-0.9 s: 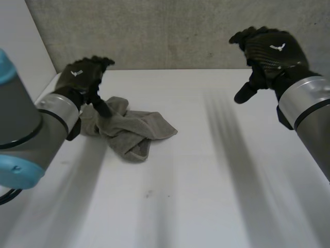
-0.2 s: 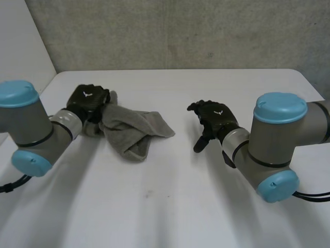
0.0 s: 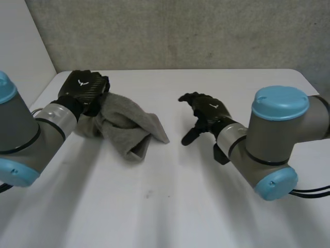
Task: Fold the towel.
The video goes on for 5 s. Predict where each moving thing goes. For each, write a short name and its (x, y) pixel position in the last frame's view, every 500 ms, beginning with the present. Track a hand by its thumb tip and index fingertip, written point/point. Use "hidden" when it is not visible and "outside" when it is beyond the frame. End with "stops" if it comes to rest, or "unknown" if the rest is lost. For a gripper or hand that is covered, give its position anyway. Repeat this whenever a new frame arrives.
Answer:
gray towel: (120, 126) (149, 121) (167, 136) (170, 162) (173, 163) (174, 163) (175, 162) (176, 143) (175, 67) (169, 124) (169, 142)
left black-gloved robot hand: (97, 111)/(108, 89) (118, 130)/(132, 103) (138, 156)/(154, 124) (138, 167)/(155, 135) (117, 152)/(134, 128) (121, 154)/(136, 134) (129, 146)/(143, 133) (125, 127)/(137, 112) (93, 64)/(102, 36) (110, 162)/(124, 140) (94, 169)/(110, 143)
right black-gloved robot hand: (184, 143)/(179, 100) (196, 121)/(189, 93) (216, 135)/(206, 113) (235, 177)/(225, 152) (239, 176)/(231, 156) (249, 161)/(245, 147) (251, 155)/(246, 141) (254, 127)/(250, 111) (259, 59)/(252, 34) (252, 143)/(240, 120) (259, 165)/(249, 144)

